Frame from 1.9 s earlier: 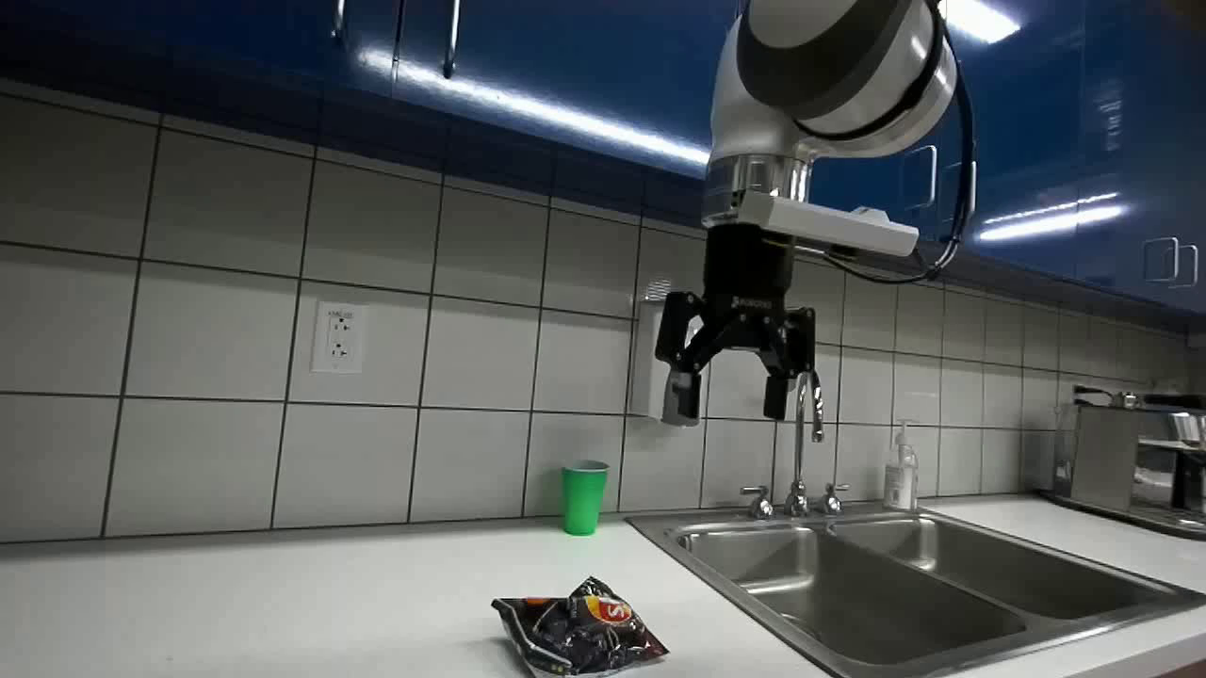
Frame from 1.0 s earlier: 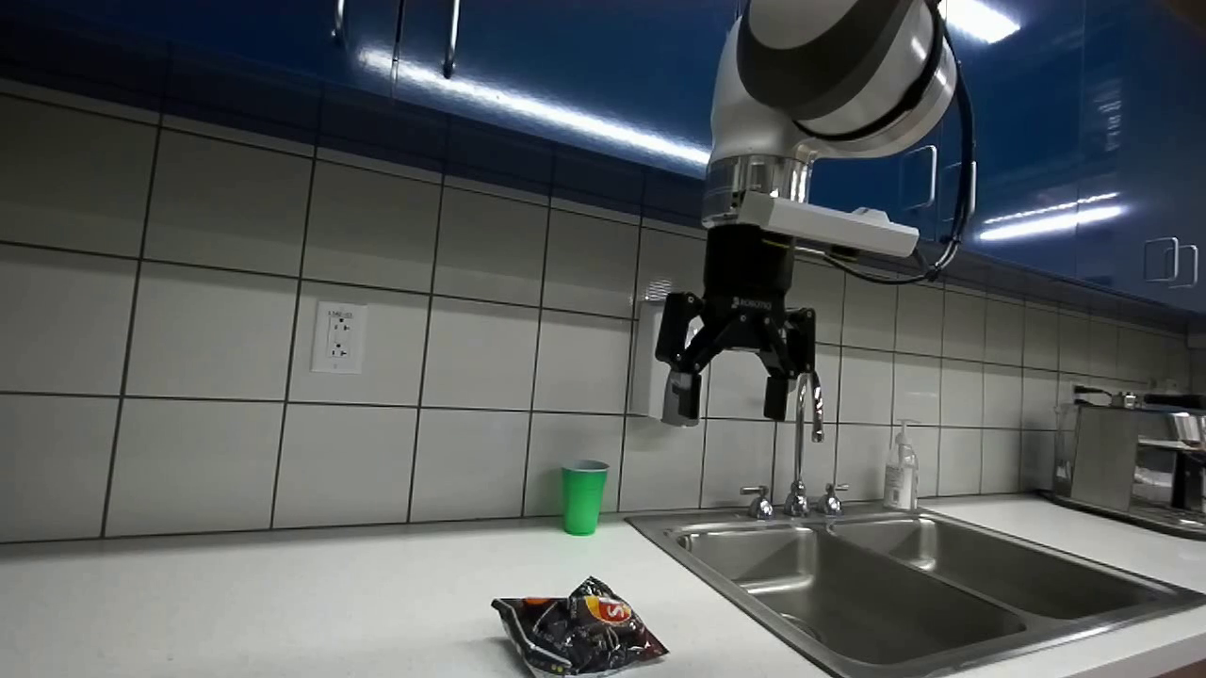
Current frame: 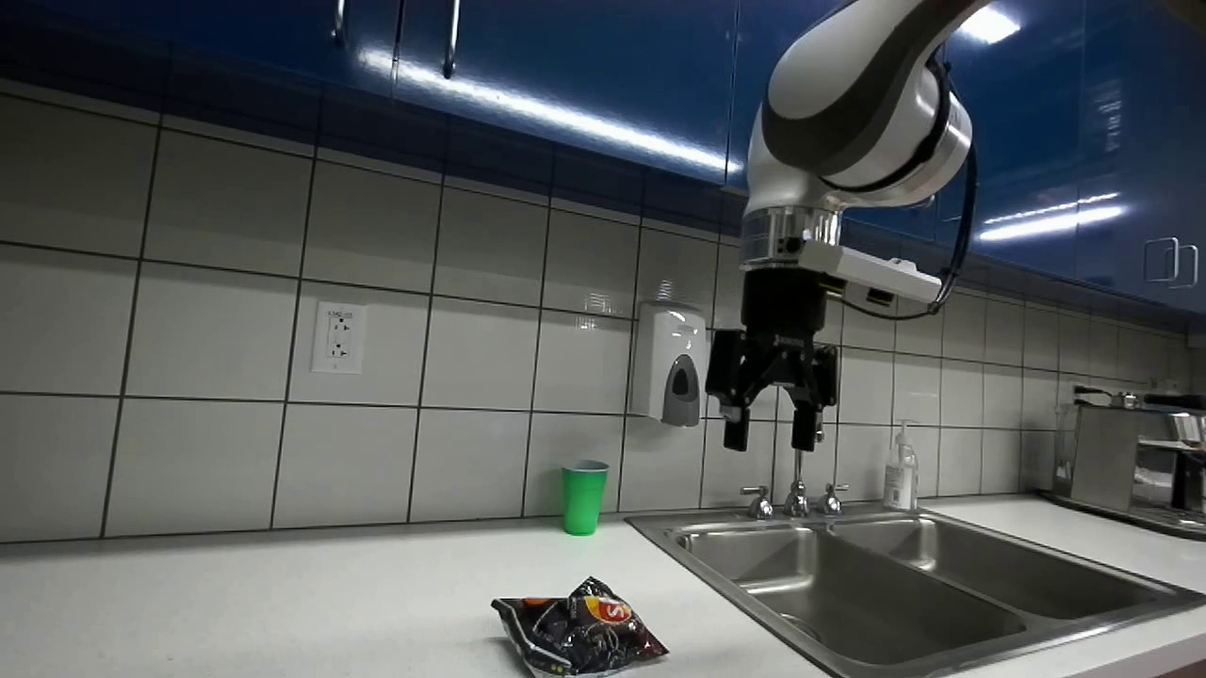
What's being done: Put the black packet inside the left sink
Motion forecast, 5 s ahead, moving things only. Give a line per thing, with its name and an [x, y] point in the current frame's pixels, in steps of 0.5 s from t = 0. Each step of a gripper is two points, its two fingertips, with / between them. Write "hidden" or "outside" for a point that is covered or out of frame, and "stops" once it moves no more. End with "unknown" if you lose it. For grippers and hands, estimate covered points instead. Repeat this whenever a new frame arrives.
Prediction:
gripper: [798, 448]/[740, 450] [778, 487]/[739, 489] [763, 499]/[743, 501] [736, 512]/[731, 519] [682, 529]/[677, 539] [628, 543]/[626, 557] [614, 563]/[624, 583] [604, 573]/[614, 594] [602, 581]/[613, 603] [598, 594]/[606, 612] [598, 608]/[601, 613]

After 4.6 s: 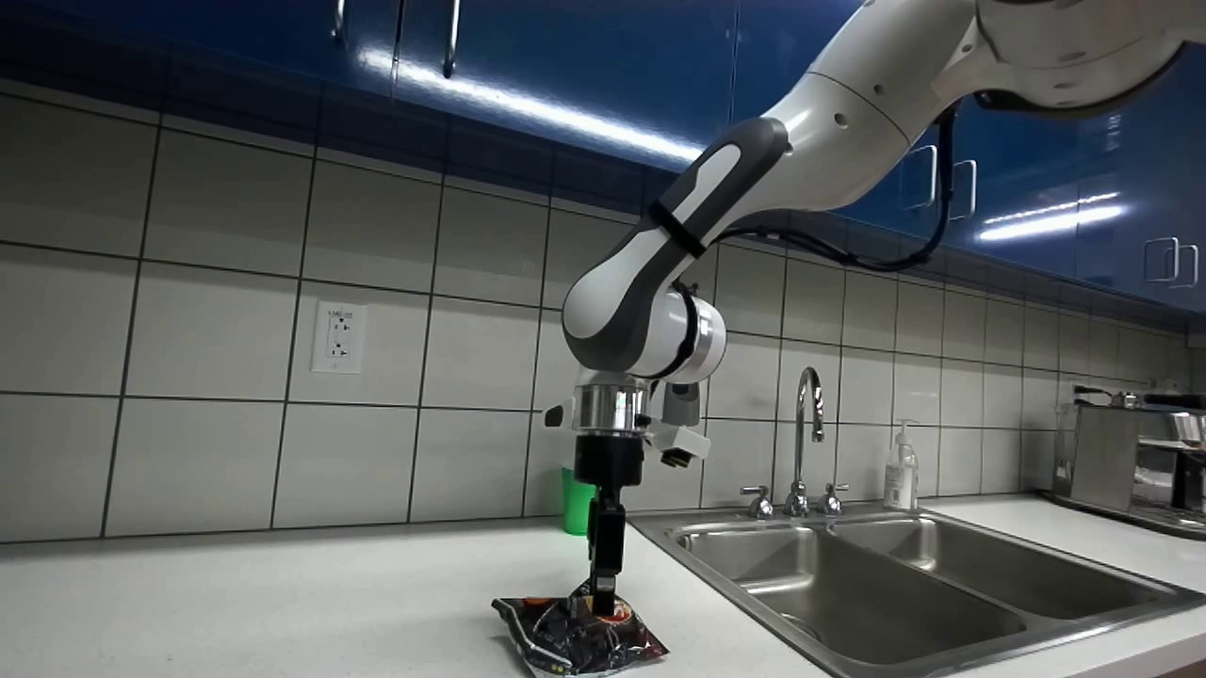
black snack packet: [579, 631] [589, 605] [600, 578] [614, 552] [679, 538] [751, 535] [818, 545] [890, 558] [901, 582] [896, 609] [892, 635]
gripper: [598, 598]/[605, 614] [599, 608]/[600, 611] [599, 590]/[599, 590] [626, 531]/[626, 532] [687, 517]/[687, 517] [759, 515]/[759, 515] [826, 527]/[826, 527] [898, 538]/[898, 538] [916, 571]/[916, 572] [906, 609]/[905, 610] [900, 626]/[900, 626]

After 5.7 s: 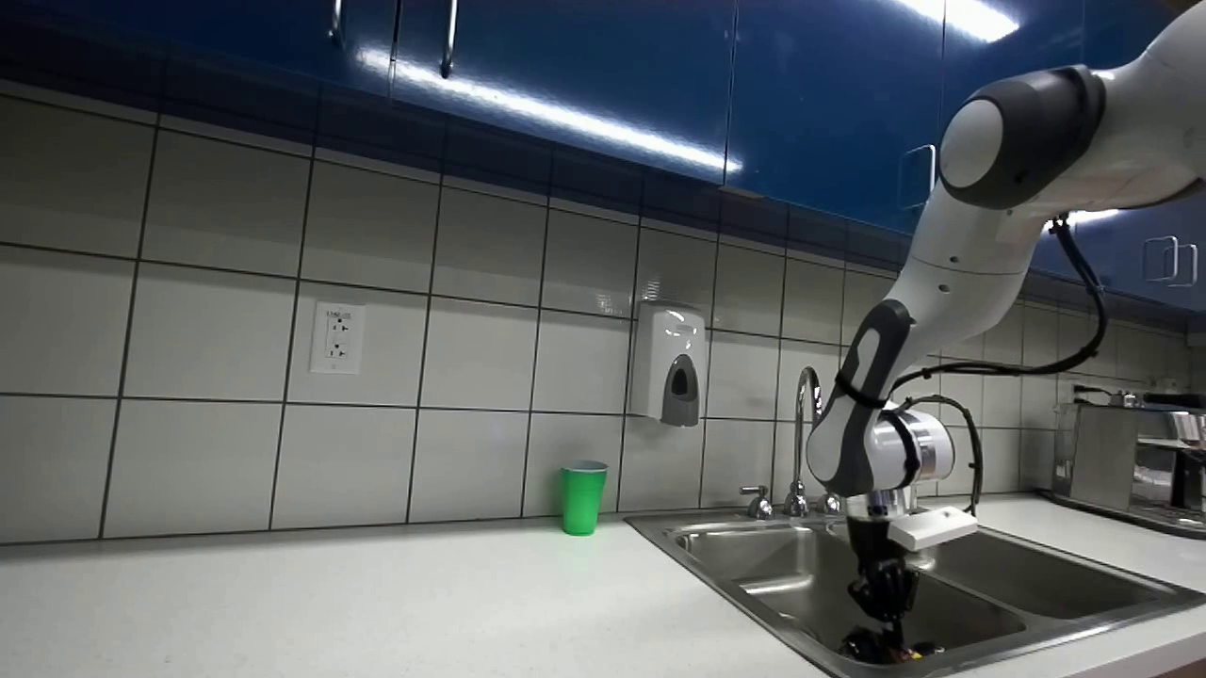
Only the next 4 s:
gripper: [897, 646]/[896, 646] [898, 650]/[893, 652] [908, 631]/[882, 645] [905, 565]/[869, 583] [886, 529]/[849, 545] [852, 517]/[812, 531] [835, 510]/[790, 523] stops

